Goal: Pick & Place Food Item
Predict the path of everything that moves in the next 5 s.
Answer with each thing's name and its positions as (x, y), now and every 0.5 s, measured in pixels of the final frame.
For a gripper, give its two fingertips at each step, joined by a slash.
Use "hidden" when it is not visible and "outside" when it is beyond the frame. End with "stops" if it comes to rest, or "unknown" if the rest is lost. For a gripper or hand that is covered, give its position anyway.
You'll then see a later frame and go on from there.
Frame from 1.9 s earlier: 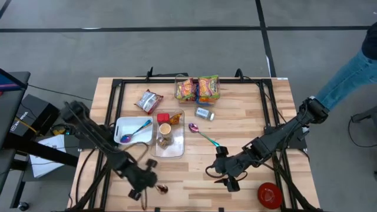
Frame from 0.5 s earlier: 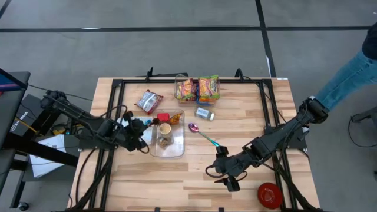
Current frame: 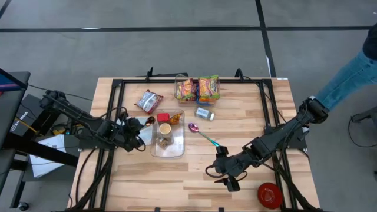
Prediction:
robot's left gripper: (143, 125)/(143, 126) (139, 126)/(140, 126) (139, 128)/(140, 128) (140, 127)/(142, 129) (148, 135)/(149, 139) (160, 147)/(159, 152) (152, 147)/(151, 153) (151, 142)/(151, 148) stops
robot's right gripper: (215, 182)/(212, 168) (215, 182)/(211, 168) (215, 181)/(211, 168) (215, 181)/(211, 168) (214, 180)/(211, 166) (211, 167)/(211, 154) (210, 149)/(214, 138) (203, 137)/(208, 128) (199, 137)/(204, 129) stops

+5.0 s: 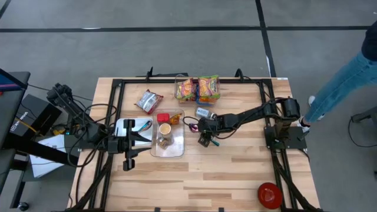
iridescent spoon with teal handle: (204, 135) (207, 136) (213, 141) (216, 143) (216, 148) (215, 149) (214, 149) (213, 150) (212, 150) (210, 151) (206, 150)
robot's left gripper: (151, 142)/(151, 148) (151, 143)/(151, 148) (154, 144)/(154, 150) (163, 150)/(163, 158) (190, 160)/(189, 165) (206, 159)/(203, 163) (210, 153)/(208, 157) (208, 149)/(206, 152) (205, 145)/(204, 148) (204, 145)/(203, 147) (202, 147)/(202, 147)
robot's right gripper: (202, 137)/(205, 132) (205, 136)/(205, 135) (211, 141)/(211, 141) (221, 142)/(221, 142) (214, 148)/(214, 148) (213, 149)/(213, 149) (212, 150)/(212, 150) (212, 150)/(212, 150) (212, 151)/(212, 151) stops

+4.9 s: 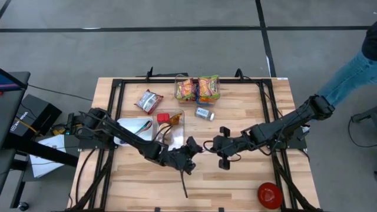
iridescent spoon with teal handle: (207, 150) (200, 147) (181, 125) (152, 126) (133, 131) (130, 130) (132, 131) stops
robot's left gripper: (202, 147)/(202, 147) (196, 145)/(196, 145) (169, 130)/(169, 130) (148, 124)/(148, 124) (136, 126)/(136, 126) (127, 132)/(127, 132) (125, 138)/(125, 139) (125, 137)/(126, 139) (130, 136)/(132, 140) (134, 133)/(135, 136) (132, 130)/(134, 133)
robot's right gripper: (210, 152)/(211, 150) (210, 153)/(211, 145) (226, 153)/(229, 142) (231, 152)/(233, 141) stops

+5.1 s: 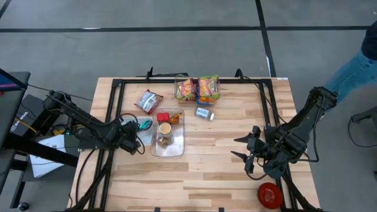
robot's left gripper: (132, 129)/(134, 132) (134, 124)/(136, 127) (141, 123)/(143, 126) (163, 137)/(163, 141) (171, 137)/(171, 147) (171, 139)/(170, 151) stops
robot's right gripper: (231, 151)/(234, 140) (231, 151)/(234, 140) (231, 151)/(234, 140) (231, 151)/(234, 140) (226, 136)/(231, 127) (214, 126)/(219, 118) (213, 121)/(217, 113) (209, 122)/(213, 113) stops

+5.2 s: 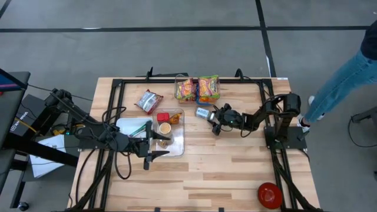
spice jar with white lid: (204, 114) (204, 115) (204, 117) (209, 128) (218, 135) (230, 146) (237, 157) (237, 163) (236, 160) (237, 163) (240, 162)
robot's right gripper: (208, 120)/(212, 112) (208, 120)/(211, 114) (207, 123)/(210, 117) (214, 133)/(216, 127) (224, 140)/(227, 133) (235, 152)/(238, 145) (240, 165)/(242, 157) (240, 168)/(241, 158) (234, 163)/(237, 149) (233, 168)/(236, 153) (243, 168)/(248, 154)

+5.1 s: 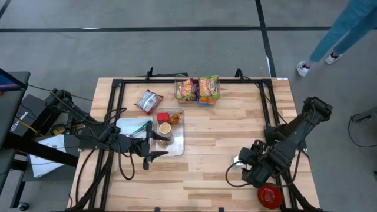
spice jar with white lid: (240, 162) (239, 161) (237, 160) (237, 161) (236, 162) (233, 162) (223, 154) (205, 138) (186, 129) (179, 130) (177, 129)
robot's left gripper: (170, 140)/(169, 152) (170, 140)/(169, 152) (170, 140)/(169, 152) (170, 140)/(169, 152) (170, 140)/(169, 152) (170, 140)/(169, 152) (167, 137)/(166, 148) (155, 127)/(156, 138) (151, 119)/(154, 130) stops
robot's right gripper: (242, 167)/(247, 154) (238, 165)/(243, 152) (237, 164)/(241, 151) (237, 165)/(241, 153) (237, 164)/(240, 155) (236, 164)/(238, 157) (227, 159)/(229, 151) (208, 136)/(209, 128) (185, 129)/(185, 121) (180, 132)/(181, 125) (178, 129)/(179, 122)

